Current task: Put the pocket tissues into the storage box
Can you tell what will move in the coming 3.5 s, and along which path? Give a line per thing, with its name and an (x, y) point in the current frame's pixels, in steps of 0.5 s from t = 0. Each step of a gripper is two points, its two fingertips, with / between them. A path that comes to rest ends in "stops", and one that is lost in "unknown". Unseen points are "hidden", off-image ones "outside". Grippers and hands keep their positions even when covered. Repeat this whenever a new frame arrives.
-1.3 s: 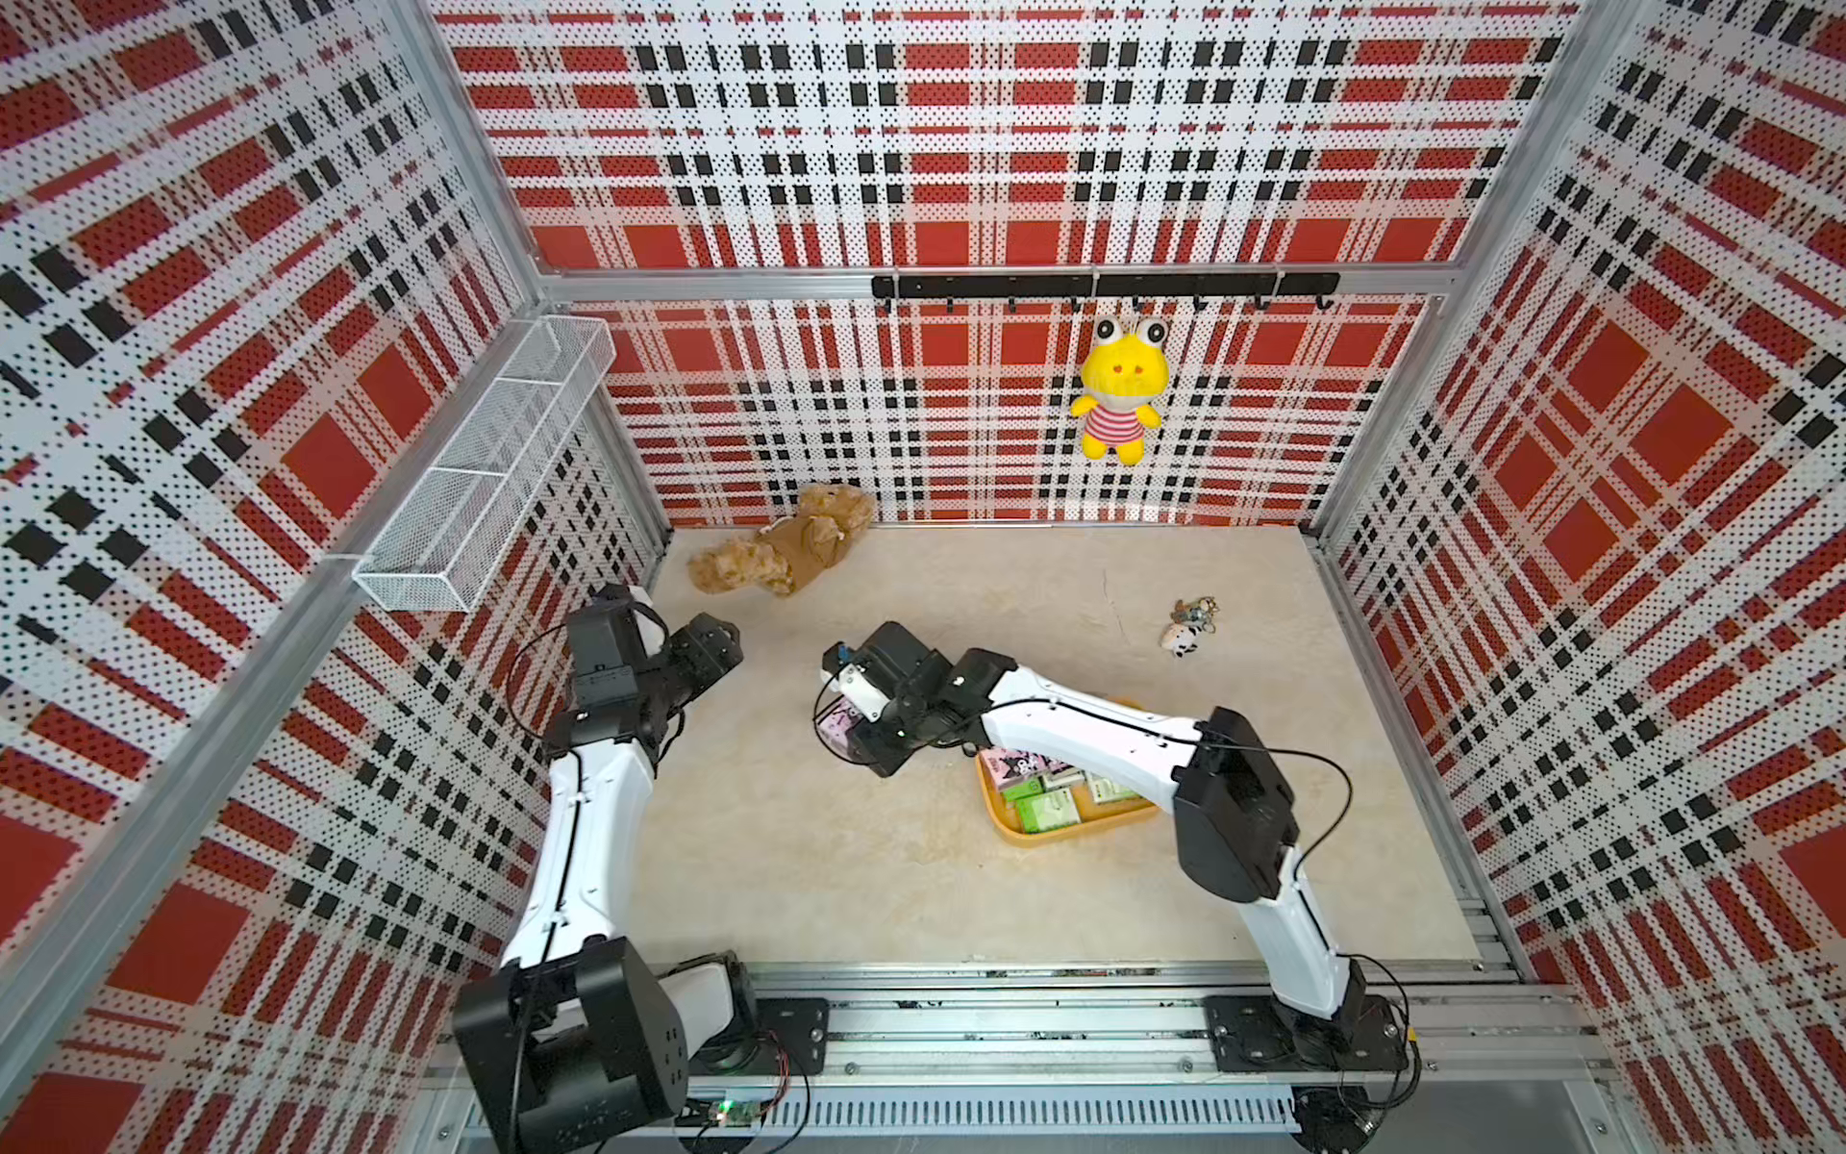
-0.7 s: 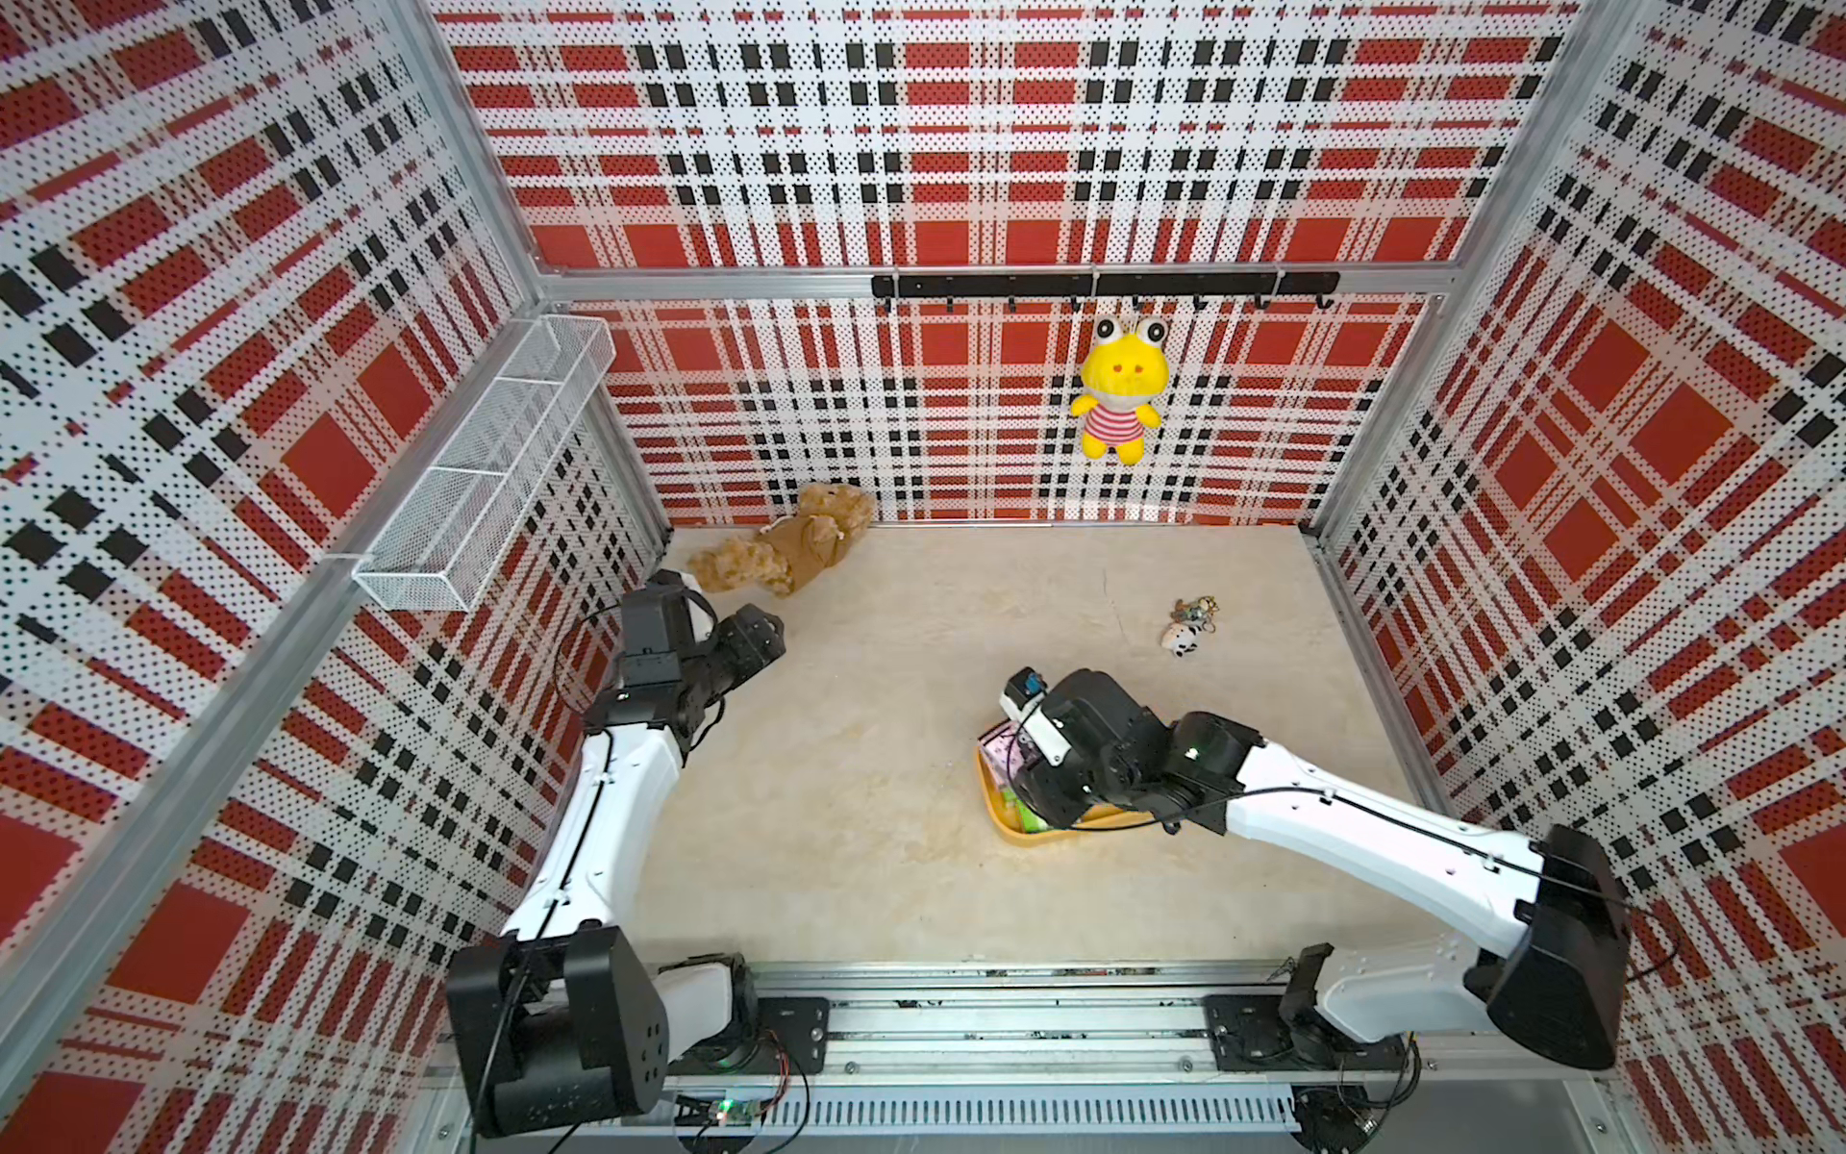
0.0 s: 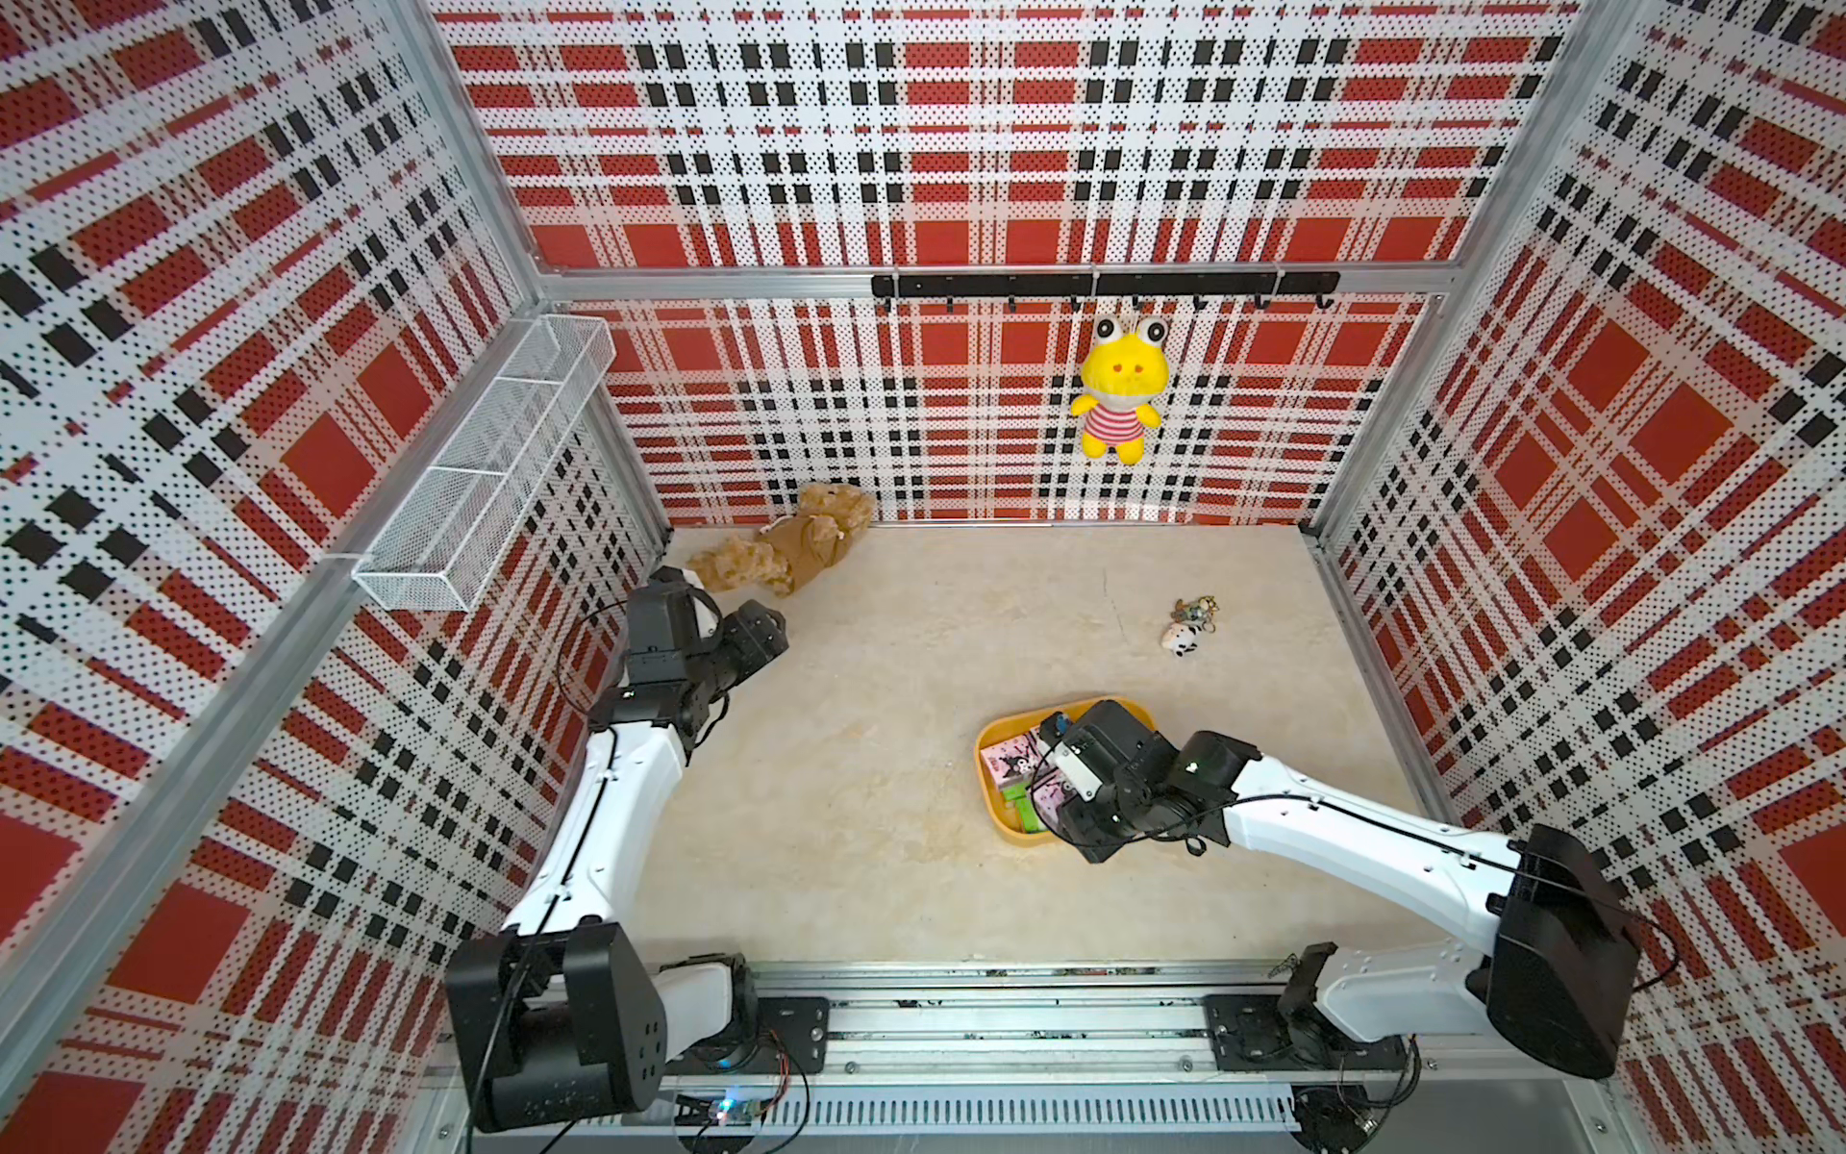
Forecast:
robot's left gripper: (738, 652)/(783, 619) (739, 651)/(784, 618) (737, 657)/(780, 623) (730, 653)/(776, 619) (659, 630)/(715, 598) (632, 699)/(699, 659) (655, 702)/(723, 665) (686, 681)/(758, 657)
robot's right gripper: (1063, 832)/(1091, 812) (1043, 827)/(1070, 805) (1032, 834)/(1070, 806) (1006, 750)/(1068, 710) (1108, 603)/(1185, 592) (1170, 604)/(1250, 600) (1218, 635)/(1294, 641) (1199, 675)/(1272, 676)

